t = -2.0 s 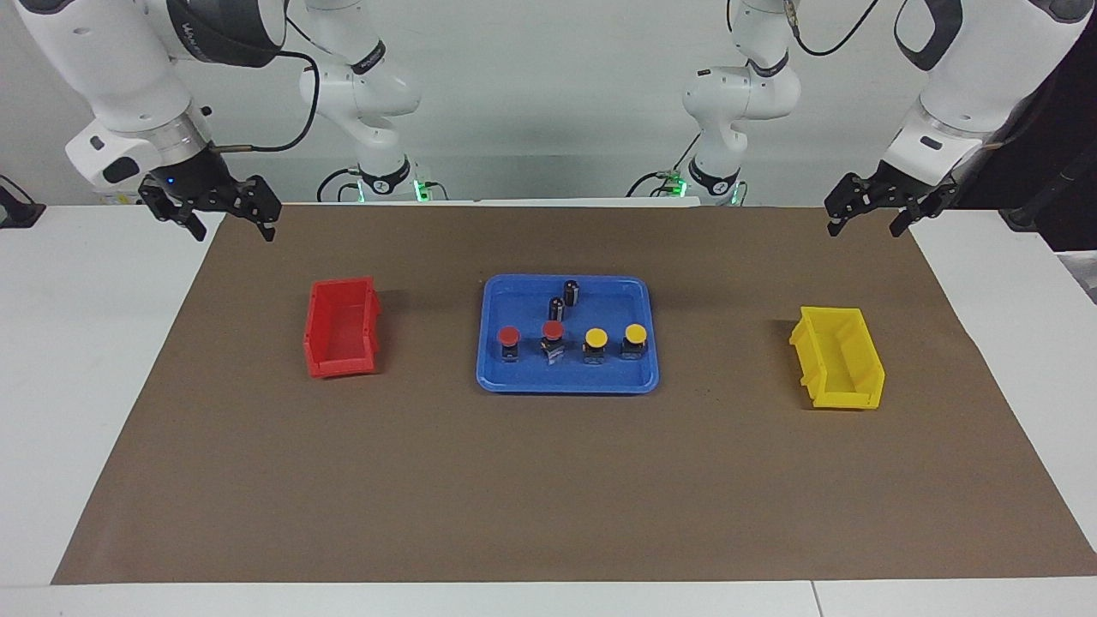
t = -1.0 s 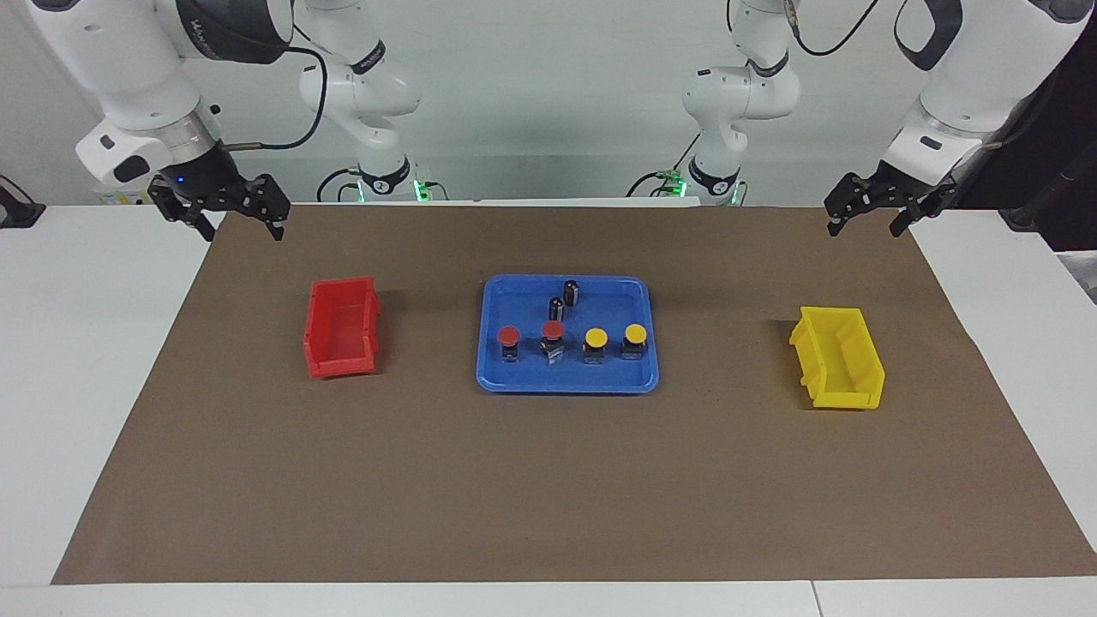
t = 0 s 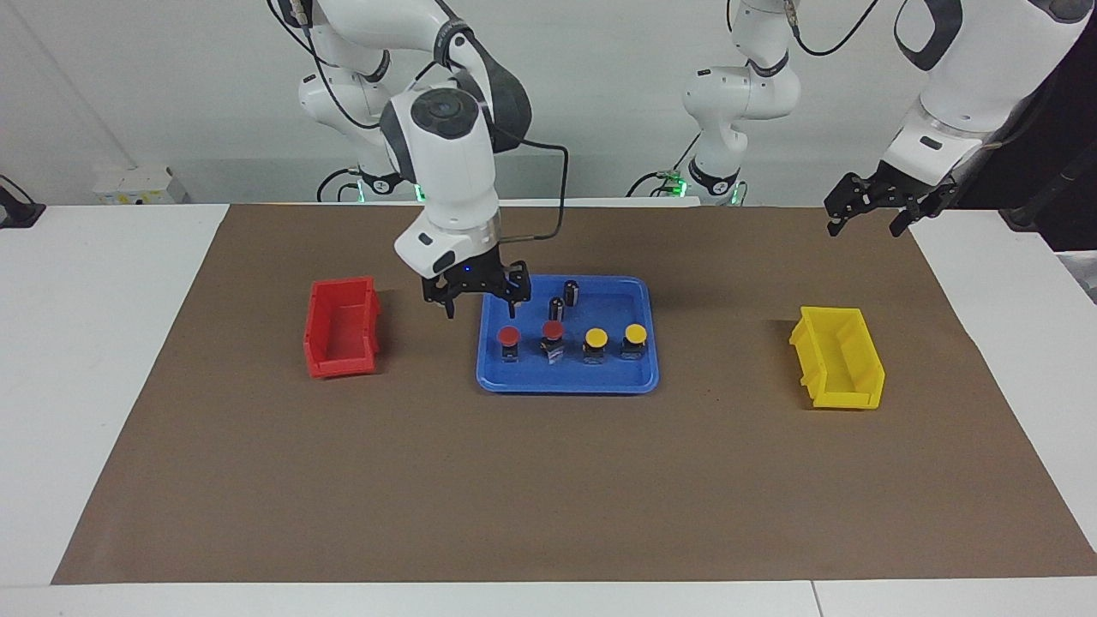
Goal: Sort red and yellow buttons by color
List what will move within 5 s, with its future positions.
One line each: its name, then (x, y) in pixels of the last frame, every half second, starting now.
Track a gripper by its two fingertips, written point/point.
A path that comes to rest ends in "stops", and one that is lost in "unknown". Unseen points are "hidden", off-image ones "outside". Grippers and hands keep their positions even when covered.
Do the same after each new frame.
red push button: (509, 344) (509, 344) (509, 344) (509, 344) (475, 333) (359, 318) (336, 317) (344, 321) stops
yellow push button: (634, 341) (634, 341) (634, 341) (634, 341) (634, 341) (634, 341) (634, 341) (634, 341) (650, 340) (754, 319) (858, 328)
robot's left gripper: (839, 230)/(897, 229) (836, 230)/(894, 230) (838, 230)/(896, 229) (837, 231)/(895, 229) (743, 284)/(795, 279) (635, 339)/(675, 333) (615, 336)/(654, 330) (616, 344)/(652, 339) (629, 349)/(648, 344) (749, 320)/(771, 315) (861, 328)/(882, 325)
robot's right gripper: (452, 314)/(508, 314) (472, 336)/(521, 335) (491, 335)/(524, 334) (496, 339)/(519, 338) (457, 325)/(480, 325) (314, 308)/(337, 305) (321, 310)/(342, 308) (328, 317)/(350, 314) (309, 305)/(345, 299) (407, 296)/(445, 292) (530, 324)/(563, 323)

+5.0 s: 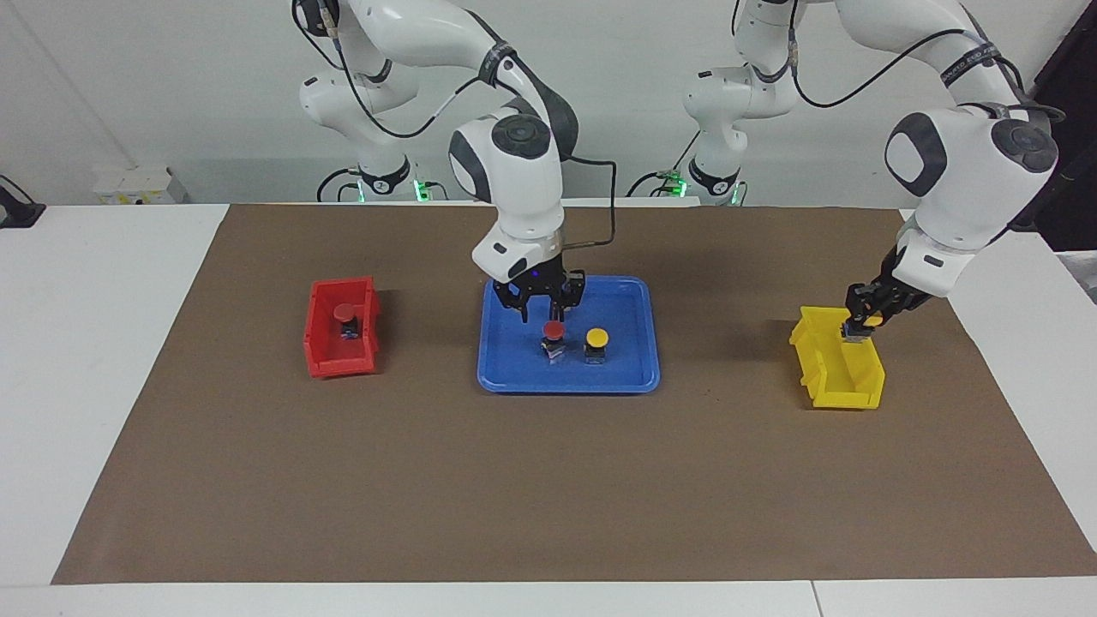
red push button: (552, 341) (552, 341) (550, 340) (503, 336) (365, 332) (333, 330) (341, 336) stops
yellow push button: (859, 327) (836, 343) stops
yellow push button: (595, 346) (595, 346) (595, 346) (595, 346) (595, 346) (595, 346) (599, 346) (608, 345) (723, 347) (848, 350) (842, 362)
robot's left gripper: (861, 327)/(882, 324) (835, 343)/(854, 340) (825, 345)/(850, 340) (836, 340)/(865, 335) (730, 324)/(777, 314) (584, 337)/(630, 331) (576, 352)/(618, 346) (592, 352)/(611, 348) (737, 351)/(758, 347) (850, 351)/(870, 349) (839, 364)/(858, 363)
robot's right gripper: (529, 322)/(562, 322) (542, 340)/(573, 340) (540, 340)/(564, 340) (509, 340)/(532, 340) (329, 329)/(354, 326) (315, 332)/(338, 328) (326, 339)/(348, 335) (320, 338)/(355, 332) (271, 287)/(329, 277) (224, 221)/(287, 213) (223, 222)/(287, 216)

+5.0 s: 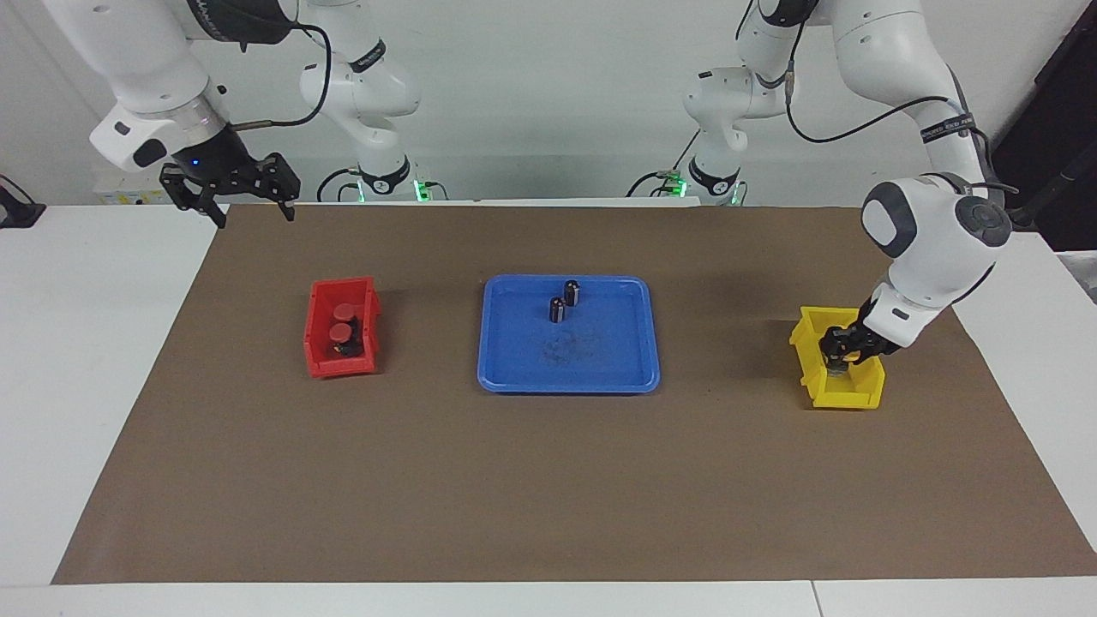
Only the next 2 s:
robot's left gripper: (838, 364)/(858, 363) (838, 373)/(857, 372) (843, 370)/(886, 367) (877, 305)/(932, 304) (875, 233)/(933, 235)

